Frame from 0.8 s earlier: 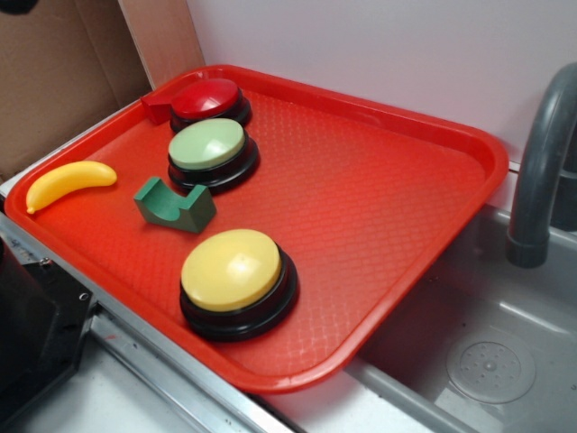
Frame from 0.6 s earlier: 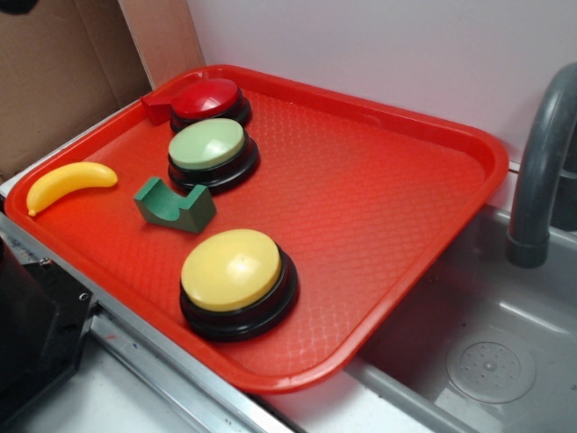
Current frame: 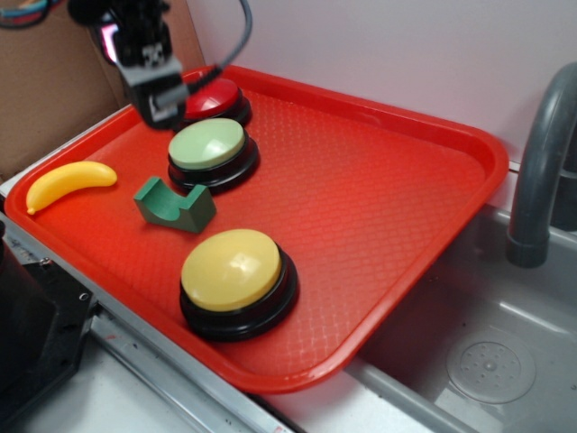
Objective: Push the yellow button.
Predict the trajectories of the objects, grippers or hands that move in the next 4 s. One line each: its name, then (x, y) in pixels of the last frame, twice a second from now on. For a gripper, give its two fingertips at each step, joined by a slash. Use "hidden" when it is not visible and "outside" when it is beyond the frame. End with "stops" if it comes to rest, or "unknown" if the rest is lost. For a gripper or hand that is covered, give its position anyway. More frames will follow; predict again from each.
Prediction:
robot's right gripper: (116, 53)/(150, 97) (204, 180)/(215, 235) (268, 217)/(275, 273) (237, 153)/(241, 215) (207, 123)/(210, 178) (186, 114)/(196, 155) (181, 92)/(198, 129) (177, 79)/(198, 114) (176, 67)/(198, 101)

